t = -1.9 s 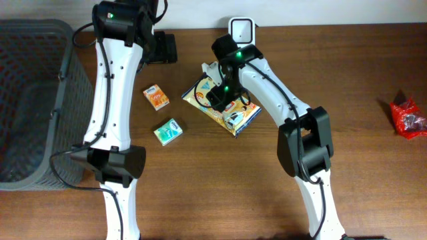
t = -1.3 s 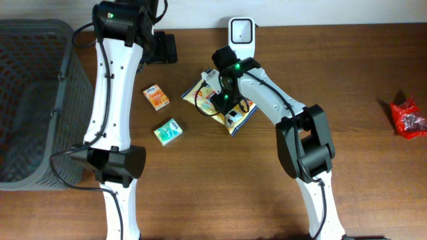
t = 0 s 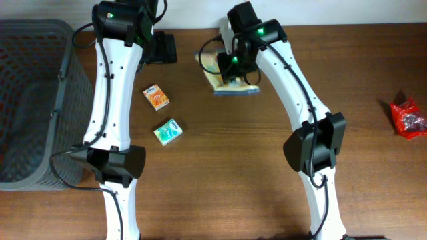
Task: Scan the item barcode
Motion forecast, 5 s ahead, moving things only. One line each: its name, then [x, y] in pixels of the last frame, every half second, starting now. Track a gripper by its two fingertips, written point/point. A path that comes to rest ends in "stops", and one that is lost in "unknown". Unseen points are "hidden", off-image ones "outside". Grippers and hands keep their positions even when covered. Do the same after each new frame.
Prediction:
yellow snack bag: [229, 72] [248, 96] [255, 71] [259, 49] [254, 40] [268, 35] [371, 77] [384, 132] [378, 136] stops
teal tissue pack: [168, 132] [168, 132] [168, 132] [168, 132] [168, 132] [168, 132] [168, 132] [168, 132] [168, 132] [168, 132] [185, 128]
robot's left gripper: [131, 61]/[167, 57] [131, 62]/[167, 58] [131, 63]/[167, 58] [131, 60]/[168, 56] [131, 60]/[168, 55] [131, 59]/[168, 54] [131, 65]/[167, 61] [132, 65]/[168, 60] [134, 79]/[169, 75] [158, 122]/[189, 123] [170, 134]/[183, 134]
robot's right gripper: [224, 75]/[224, 75] [245, 91]/[245, 91] [250, 67]/[250, 67] [258, 28]/[258, 28] [253, 37]/[253, 37] [273, 30]/[273, 30] [397, 75]/[397, 75] [400, 97]/outside [404, 68]/outside [384, 68]/[411, 98] [384, 68]/[411, 98]

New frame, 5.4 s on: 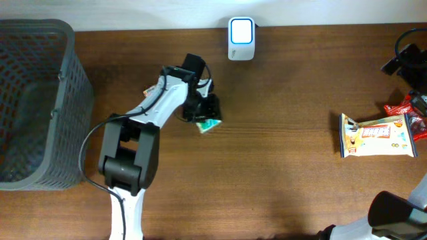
teal tissue pack: [208, 122] [214, 121] [215, 121] [215, 122] [217, 124] [218, 127] hidden [216, 119] [217, 121] [217, 121] hidden
robot's left gripper: [205, 120]/[220, 118] [210, 112]/[211, 112] [218, 123]/[218, 123] [214, 124]/[214, 124] [219, 127]/[219, 127] [222, 133]/[222, 133] [224, 138]/[224, 138] [208, 114]/[208, 114] [217, 124]/[217, 124] [220, 137]/[220, 137] [219, 133]/[221, 133]

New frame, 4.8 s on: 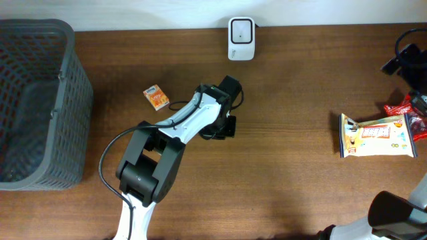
robot's left gripper: [221, 138]/[221, 138] [181, 97]/[207, 94] [198, 112]/[211, 109] [208, 113]/[214, 112] [211, 112]/[211, 112] [189, 82]/[189, 82] [203, 84]/[203, 84] [217, 93]/[217, 93] [229, 103]/[229, 103] [231, 110]/[241, 112] [208, 81]/[241, 84]

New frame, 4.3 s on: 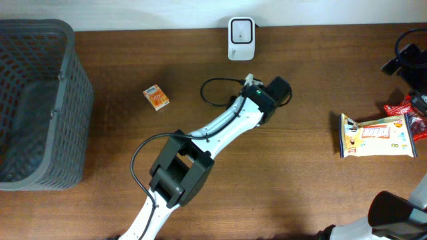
robot's left gripper: [233, 108]/[237, 109] [227, 99]/[249, 104] [152, 73]/[188, 69] [133, 75]/[168, 68] [133, 76]/[168, 70] [136, 83]/[171, 77] [146, 88]/[180, 82] [152, 93]/[185, 88] [166, 99]/[196, 95] [228, 91]/[228, 91] [254, 106]/[254, 106]

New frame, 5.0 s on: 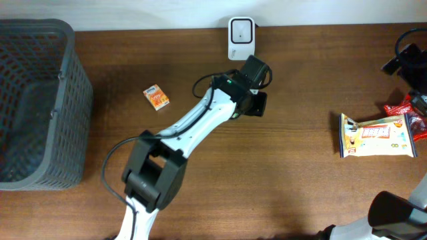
robot's left gripper: [254, 106]/[254, 106] [238, 102]/[238, 102] [200, 92]/[200, 92] [173, 69]/[205, 71] [136, 83]/[170, 82] [142, 87]/[176, 85] stops
robot's right gripper: [384, 68]/[411, 98] [384, 68]/[411, 98] [384, 68]/[411, 98] [383, 68]/[411, 98] [389, 58]/[412, 91] [308, 69]/[337, 86] [257, 98]/[265, 100] [240, 96]/[250, 100] [231, 103]/[241, 107] [234, 105]/[242, 108] [234, 106]/[241, 108]

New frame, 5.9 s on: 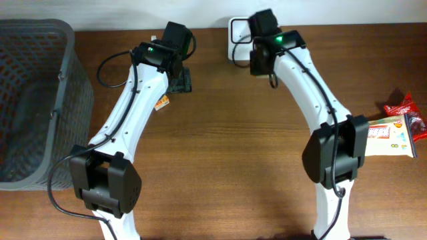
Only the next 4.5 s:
robot's left gripper: [143, 86]/[177, 85] [141, 92]/[175, 91] [142, 92]/[175, 91] [140, 91]/[174, 90] [142, 91]/[175, 90] [142, 92]/[176, 90] [146, 91]/[180, 89] [136, 88]/[167, 84] [158, 86]/[181, 82] [158, 95]/[176, 92]
robot's right gripper: [269, 65]/[269, 65] [261, 16]/[261, 16] [252, 27]/[252, 27] [262, 24]/[263, 23] [394, 29]/[394, 29] outside [410, 100]/outside [347, 64]/[370, 90] [326, 62]/[351, 86] [326, 63]/[351, 86]

